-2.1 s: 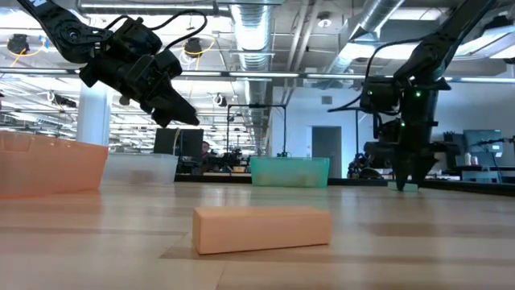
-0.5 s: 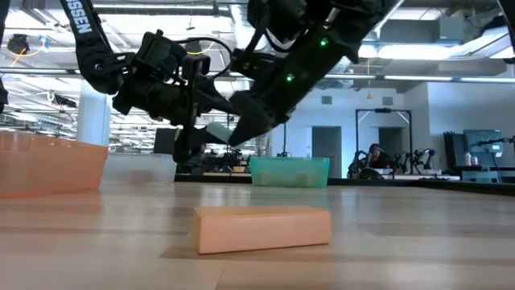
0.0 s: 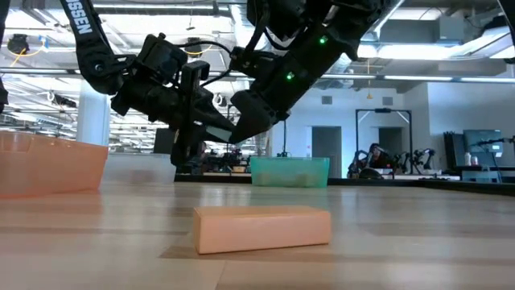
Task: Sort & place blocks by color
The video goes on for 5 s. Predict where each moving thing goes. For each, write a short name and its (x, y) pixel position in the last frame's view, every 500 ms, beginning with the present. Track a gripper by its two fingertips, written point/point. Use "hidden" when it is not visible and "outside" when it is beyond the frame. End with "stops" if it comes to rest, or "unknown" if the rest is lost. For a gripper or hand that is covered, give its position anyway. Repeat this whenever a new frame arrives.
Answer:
green block: (220, 132) (203, 121) (102, 112) (67, 129) hidden hidden hidden hidden hidden hidden hidden
robot's left gripper: (234, 137)/(235, 131) (220, 133)/(221, 131) (90, 118)/(91, 117) (68, 143)/(69, 142) (95, 132)/(97, 125) (157, 82)/(148, 66) (177, 77)/(163, 61) (182, 78)/(169, 62) (183, 79)/(171, 62) (181, 81)/(167, 64) (181, 106)/(179, 95)
robot's right gripper: (233, 140)/(238, 137) (242, 124)/(252, 118) (271, 88)/(280, 88) (291, 100)/(301, 104) (372, 81)/(388, 112) outside outside outside outside outside (358, 71)/(379, 105)

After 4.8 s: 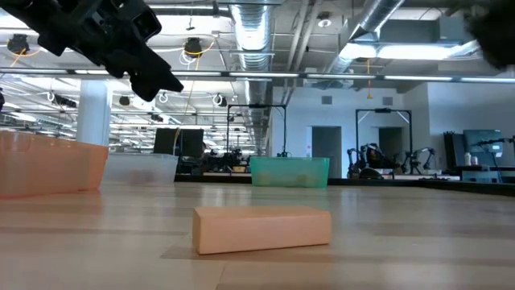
green block: hidden (192, 35) (80, 73) (54, 96) (44, 119) hidden hidden hidden hidden hidden hidden
orange block: (262, 230) (262, 230) (262, 230) (262, 230) (262, 230) (262, 230) (262, 230) (262, 230) (262, 230) (262, 230) (272, 196)
robot's left gripper: (180, 87)/(169, 71) (172, 120)/(180, 113) (160, 114)/(170, 108) (159, 115)/(169, 110) (160, 115)/(169, 109) (160, 115)/(169, 110) (167, 111)/(174, 103) (175, 104)/(180, 94) (176, 104)/(180, 94) (174, 106)/(179, 98) (173, 108)/(177, 100)
robot's right gripper: outside (183, 13)/(201, 44) (65, 48)/(91, 69) (25, 110)/(58, 121) (26, 102)/(62, 117) (26, 99)/(69, 119) (102, 7)/(137, 60) outside/(202, 61) (291, 146)/(272, 166) (289, 236)/(268, 210) (271, 176)/(267, 177)

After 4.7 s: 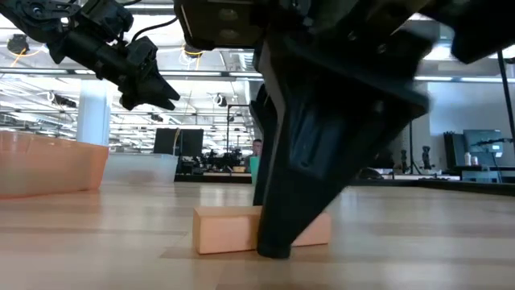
orange block: (262, 230) (279, 173) (296, 117) (300, 129) (304, 149) hidden hidden hidden hidden hidden hidden
robot's left gripper: (174, 107)/(178, 99) (173, 108)/(177, 100) (176, 105)/(179, 97) (187, 85)/(188, 76) (186, 87)/(188, 78) (186, 86)/(188, 78) (186, 79)/(186, 70) (169, 30)/(166, 17) (166, 45)/(167, 40) (158, 81)/(164, 77) (152, 74)/(160, 68)
robot's right gripper: (283, 231)/(270, 214) (271, 92)/(267, 97) (303, 100)/(301, 98) (294, 139)/(294, 138) (303, 153)/(303, 152) (306, 156)/(308, 149) (324, 110)/(325, 112) (344, 61)/(341, 73) (345, 53)/(343, 64) (321, 83)/(330, 95) (288, 123)/(301, 129)

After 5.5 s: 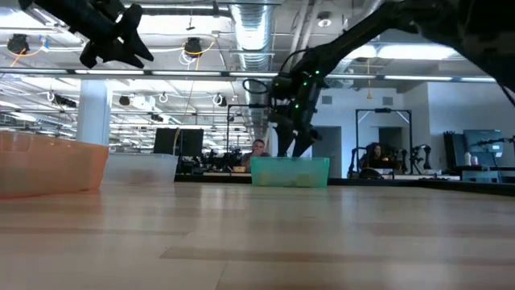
gray block: hidden hidden hidden (263, 106) (226, 73) (219, 68) (221, 72) (222, 75) (211, 83) (153, 117) hidden
robot's left gripper: (143, 66)/(151, 60) (145, 67)/(153, 61) (145, 68)/(153, 62) (146, 69)/(154, 62) (182, 73)/(187, 60) (198, 75)/(205, 50) (214, 81)/(220, 54) (223, 90)/(229, 66) (224, 81)/(227, 72) (166, 116)/(172, 112) (118, 148)/(129, 149)
robot's right gripper: (279, 157)/(293, 161) (282, 177)/(296, 179) (285, 180)/(290, 180) (279, 128)/(280, 129) (225, 71)/(226, 72) (224, 72)/(225, 73) (228, 77)/(229, 78) (229, 78)/(230, 79) (225, 76)/(227, 77) (252, 66)/(256, 72) (262, 70)/(266, 80)

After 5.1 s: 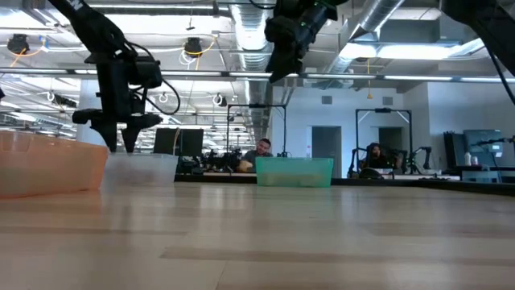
robot's left gripper: (116, 151)/(129, 153) (139, 132)/(156, 127) (214, 51)/(217, 40) (217, 7)/(217, 6) (208, 10)/(208, 10) (187, 46)/(187, 46) (170, 57)/(170, 57) (150, 51)/(150, 51) (142, 74)/(142, 74) (141, 79)/(141, 79) (141, 80)/(141, 80)
robot's right gripper: (266, 72)/(269, 82) (283, 51)/(282, 67) (292, 43)/(291, 57) (323, 38)/(320, 47) (351, 42)/(350, 43) (352, 53)/(352, 53) (360, 65)/(359, 65) (381, 78)/(381, 79) (393, 78)/(393, 78) (396, 86)/(395, 87) (396, 87)/(395, 89)

